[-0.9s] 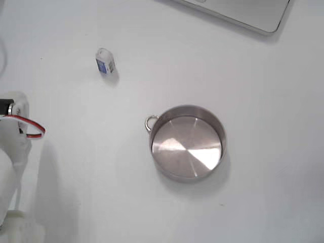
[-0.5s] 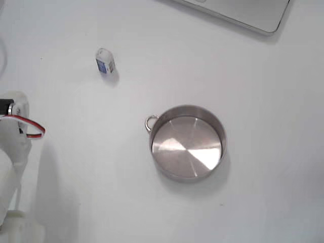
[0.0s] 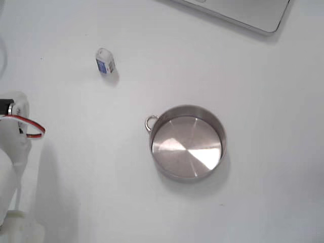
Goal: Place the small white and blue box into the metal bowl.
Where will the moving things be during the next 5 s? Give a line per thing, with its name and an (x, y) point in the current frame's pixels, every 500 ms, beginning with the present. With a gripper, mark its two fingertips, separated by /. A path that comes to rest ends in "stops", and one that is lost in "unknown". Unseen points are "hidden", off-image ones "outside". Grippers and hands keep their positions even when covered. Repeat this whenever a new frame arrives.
white robot gripper: outside outside outside outside (62, 48)/(67, 50) (81, 42)/(86, 44) (93, 46)/(99, 47) (98, 58)/(106, 60) (92, 78)/(117, 84) (91, 66)/(119, 70) (90, 65)/(129, 71)

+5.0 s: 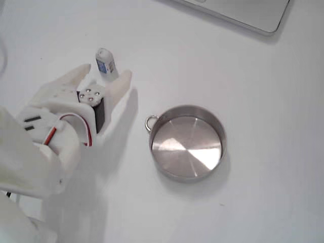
small white and blue box: (105, 61) (105, 61) (104, 60) (104, 60) (104, 58) (139, 65) (205, 114) (196, 130) (186, 147) stops
white robot gripper: (90, 65)/(129, 71) (92, 60)/(125, 65) (94, 55)/(120, 59) (96, 50)/(116, 53) (98, 48)/(116, 52) (138, 51)/(153, 58) (207, 99)/(220, 113) (156, 66)/(172, 71) (105, 32)/(123, 28) outside outside

